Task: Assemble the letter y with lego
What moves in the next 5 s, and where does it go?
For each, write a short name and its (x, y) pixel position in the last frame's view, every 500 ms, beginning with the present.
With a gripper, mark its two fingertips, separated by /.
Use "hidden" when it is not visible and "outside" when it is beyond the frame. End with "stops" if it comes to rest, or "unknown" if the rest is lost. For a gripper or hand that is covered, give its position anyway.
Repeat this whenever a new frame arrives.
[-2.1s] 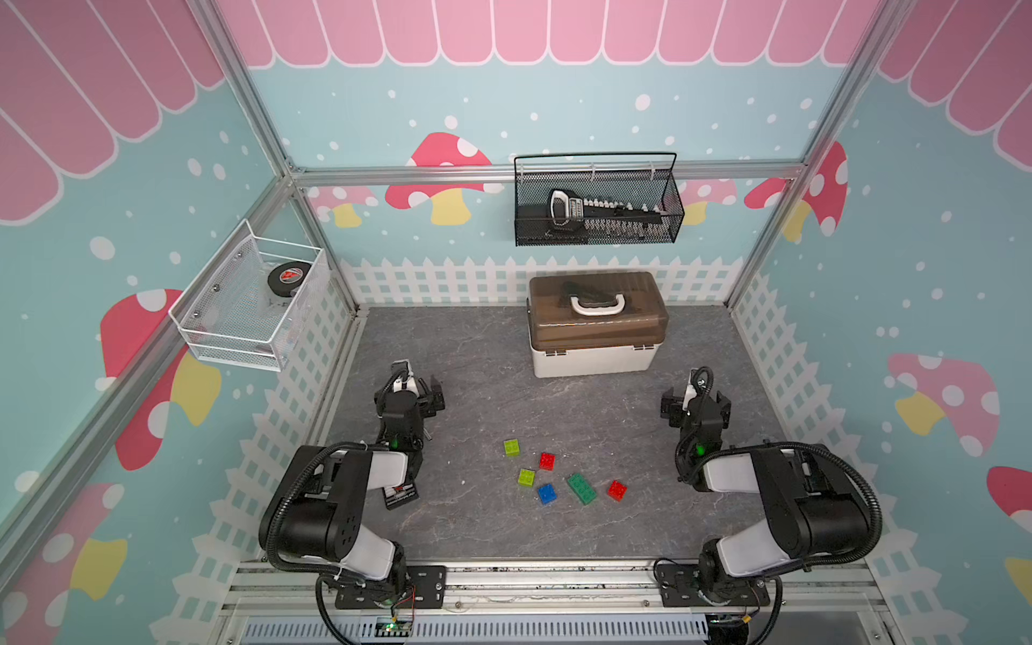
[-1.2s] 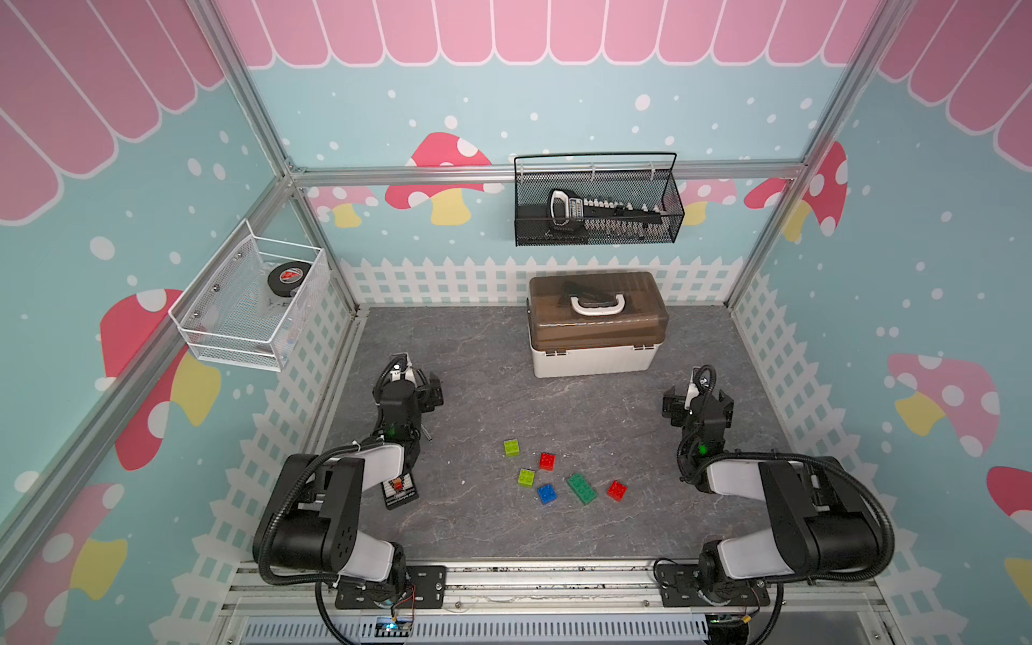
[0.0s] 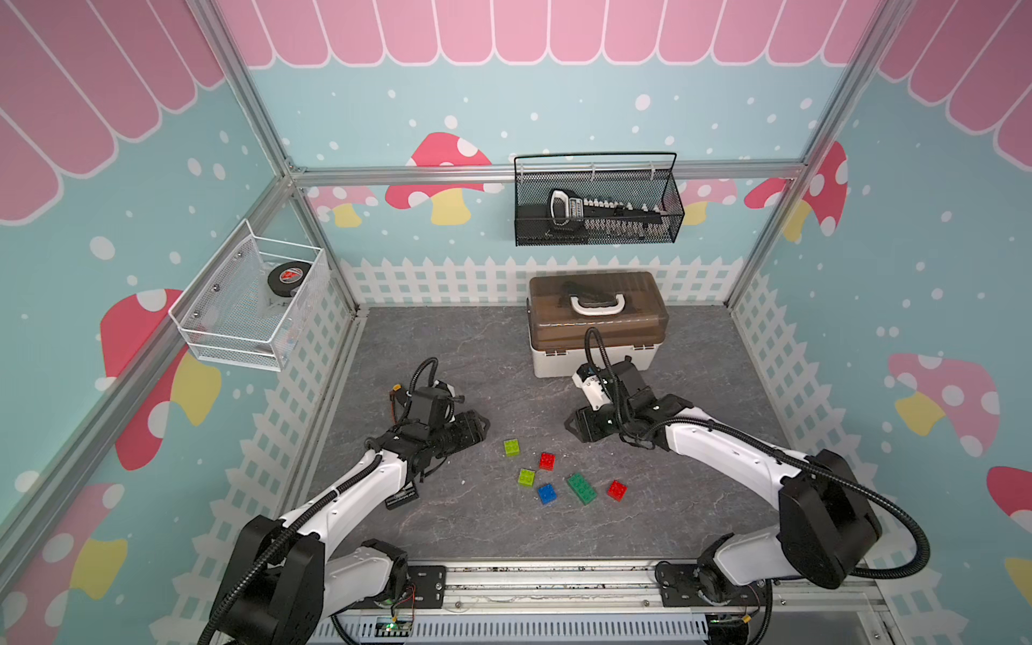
robot's left gripper: (466, 434)/(488, 424) (497, 447)/(518, 438) (523, 431)/(543, 424) (498, 431)/(522, 424) (485, 449)/(509, 442) (485, 450)/(509, 443) (485, 451)/(509, 443) (485, 454)/(508, 446) (481, 456)/(505, 448) stops
robot's right gripper: (566, 425)/(584, 418) (567, 438)/(585, 430) (570, 447)/(587, 439) (548, 460)/(564, 447) (536, 465)/(551, 452) (538, 471)/(550, 459) (540, 473)/(550, 461) (542, 465)/(550, 456) (529, 449)/(538, 441) stops

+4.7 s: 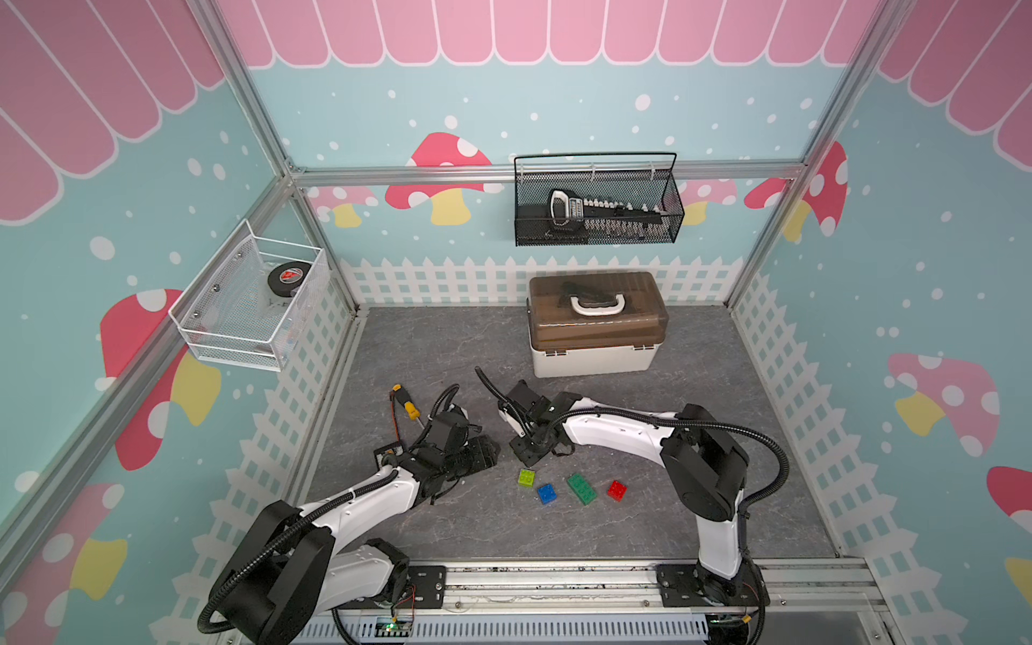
robot's right gripper: (522, 454)/(531, 447) (522, 454)/(532, 447) (525, 455)/(534, 448) (526, 456)/(535, 449) (527, 457)/(536, 449) (527, 450)/(536, 442) (530, 455)/(539, 447) (529, 459)/(538, 450) (528, 458)/(535, 449) (529, 459)/(536, 450) (547, 452)/(556, 444)

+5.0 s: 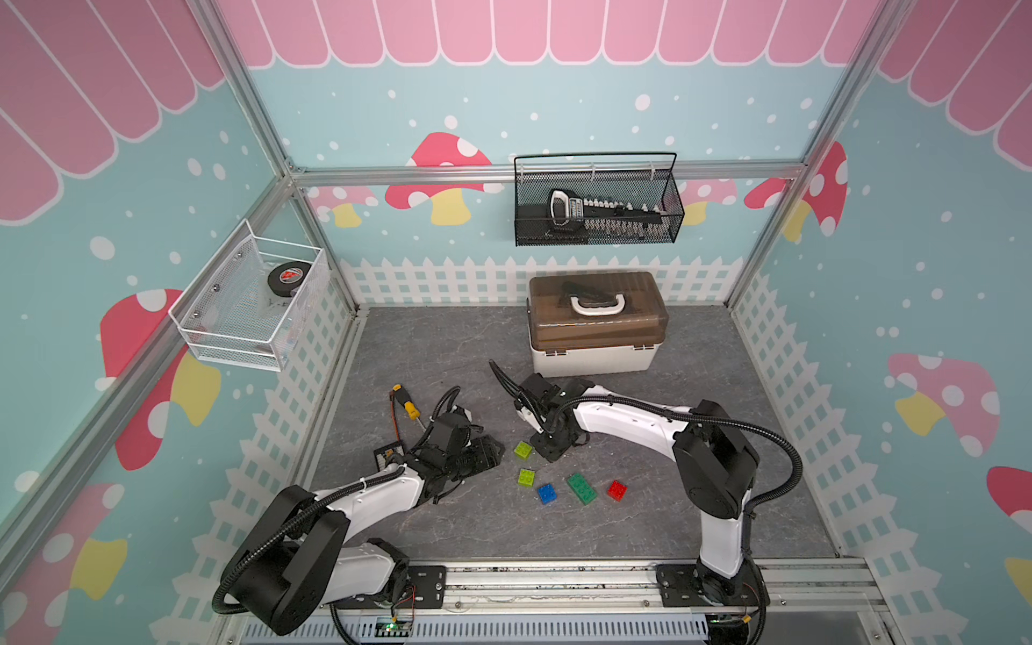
robot's right gripper: (547, 452)/(555, 444) (547, 457)/(561, 445) (546, 453)/(555, 445) (546, 452)/(554, 445) (530, 447)/(537, 439) stops

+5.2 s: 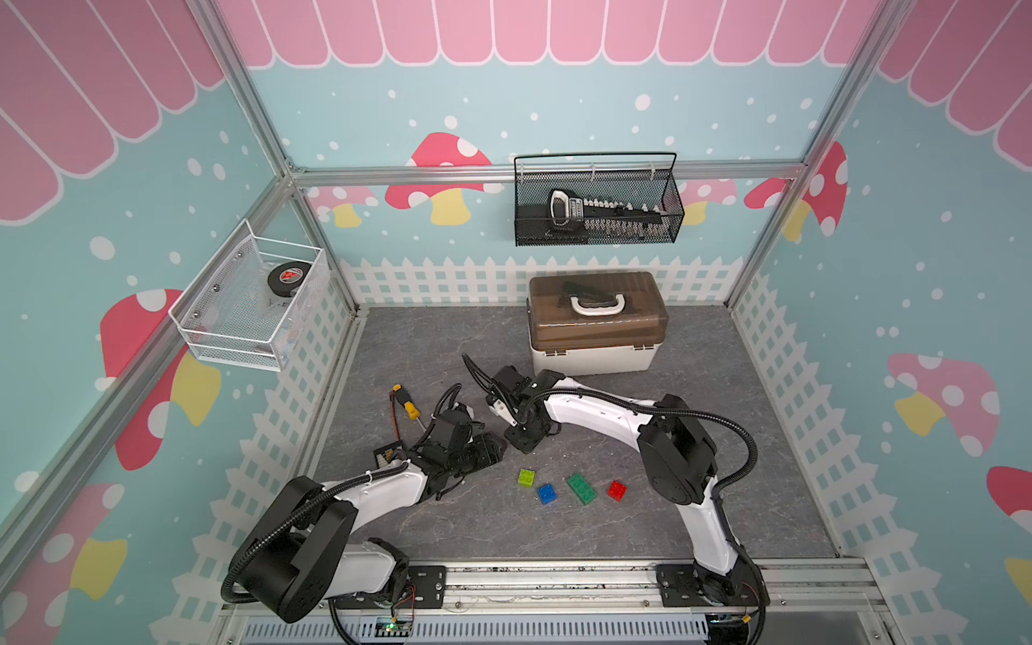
robot's left gripper: (484, 454)/(505, 445) (481, 457)/(503, 447) (483, 462)/(506, 453) (498, 471)/(522, 466) stops
robot's right gripper: (522, 444)/(529, 436) (516, 437)/(526, 426) (539, 439)/(551, 427) (590, 481)/(607, 470) (607, 484)/(629, 476) (603, 493)/(623, 487) (605, 498)/(622, 491) (603, 497)/(618, 490) (606, 494)/(616, 489) (577, 467)/(587, 461) (570, 476)/(579, 469)

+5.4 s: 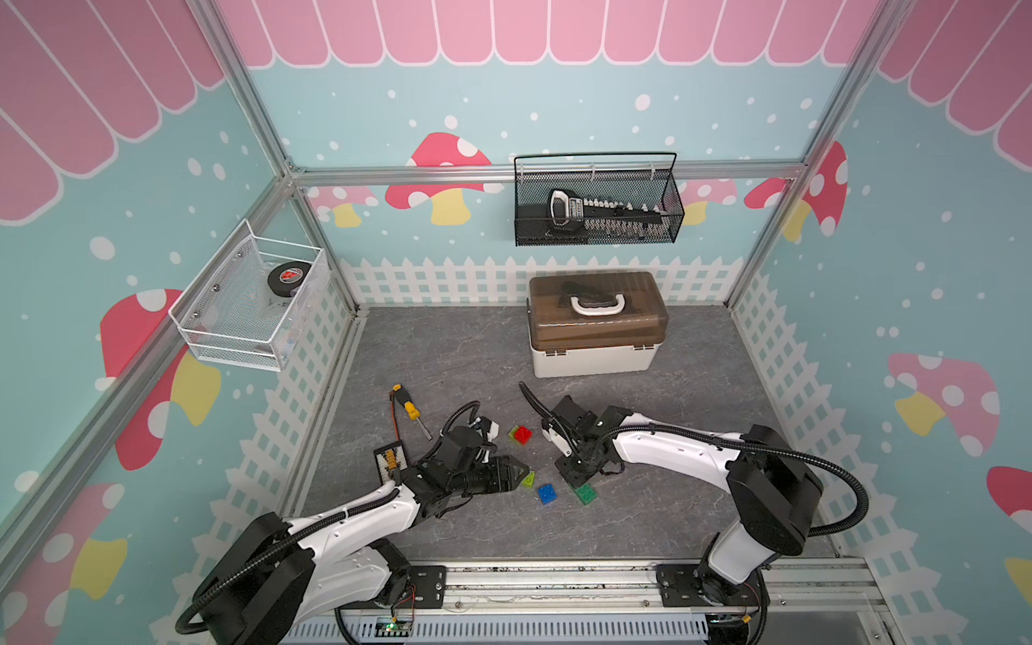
long dark green brick: (580, 487) (580, 487) (580, 487) (579, 484) (577, 481) (568, 468) (568, 468) hidden hidden hidden hidden
robot's left gripper: (506, 474)/(528, 471) (505, 476)/(527, 474) (507, 479)/(529, 477) (506, 479)/(528, 477) (505, 478)/(527, 476) (504, 478)/(527, 476) (504, 479)/(526, 477) (498, 480)/(521, 478) (492, 486)/(515, 484) stops
robot's right gripper: (567, 477)/(576, 469) (568, 478)/(577, 471) (569, 480)/(578, 473) (568, 481)/(577, 473) (563, 472)/(571, 464) (554, 458)/(563, 451) (552, 458)/(566, 447) (548, 474)/(565, 462) (541, 498)/(558, 485) (535, 497)/(548, 488) (537, 496)/(547, 488)

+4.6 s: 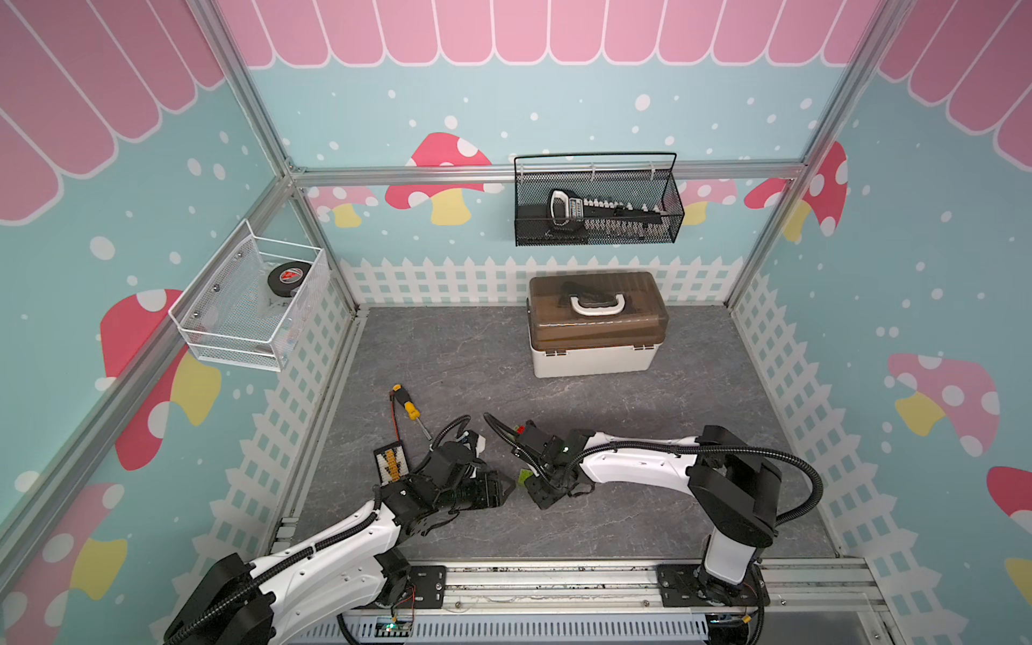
robot's left gripper: (490, 488)/(514, 485) (491, 489)/(515, 486) (506, 498)/(530, 498) (513, 497)/(536, 499) stops
robot's right gripper: (536, 497)/(548, 489) (540, 493)/(549, 485) (569, 474)/(578, 465) (579, 474)/(587, 466) stops

